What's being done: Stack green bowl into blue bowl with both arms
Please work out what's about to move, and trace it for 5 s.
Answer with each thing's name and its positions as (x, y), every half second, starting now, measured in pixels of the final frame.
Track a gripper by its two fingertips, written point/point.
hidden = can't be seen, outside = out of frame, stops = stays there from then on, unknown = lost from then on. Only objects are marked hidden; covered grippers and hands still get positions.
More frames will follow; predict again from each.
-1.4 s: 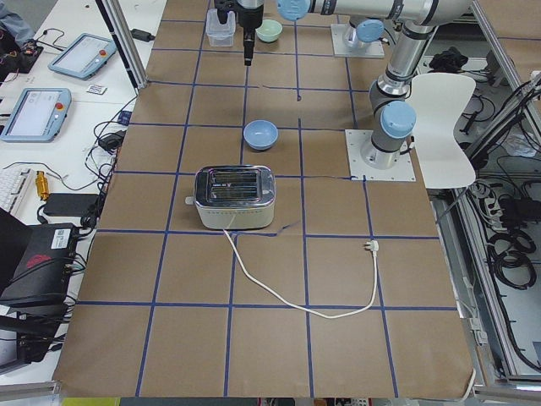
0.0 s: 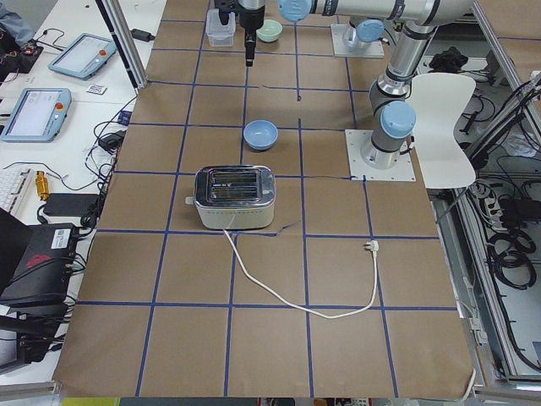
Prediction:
blue bowl: (260, 134) (260, 134) (260, 134) (260, 134) (260, 134) (261, 134) (262, 134) (261, 125) (256, 105) (251, 85) (248, 77)
right gripper: (249, 66)/(249, 62) (249, 68)/(249, 64) (248, 70)/(248, 66) (249, 86)/(249, 81) (256, 121)/(256, 114) (262, 150)/(262, 142) (261, 148)/(261, 143) (259, 138)/(259, 135) (257, 118)/(257, 114) (254, 97)/(254, 93) (250, 88)/(250, 84)

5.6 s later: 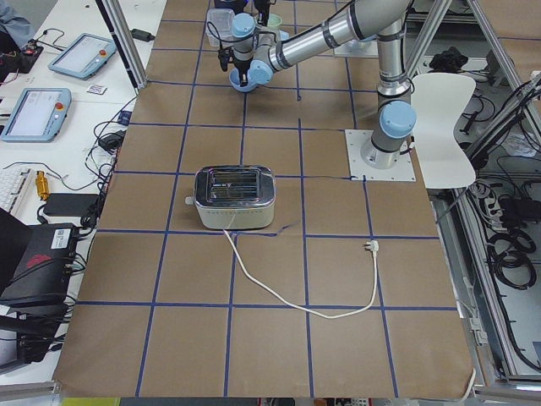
green bowl: (269, 24) (265, 17) hidden hidden hidden (248, 67) (246, 74) stops
right gripper: (243, 87)/(243, 83) (238, 81)/(238, 76) (244, 69)/(244, 65) stops
left gripper: (265, 25)/(263, 22) (251, 24)/(249, 22) (236, 36)/(233, 35) (237, 49)/(234, 47) (238, 61)/(235, 60) (239, 73)/(235, 71) (238, 77)/(232, 73) (230, 59)/(224, 53) (219, 30)/(216, 25) outside outside

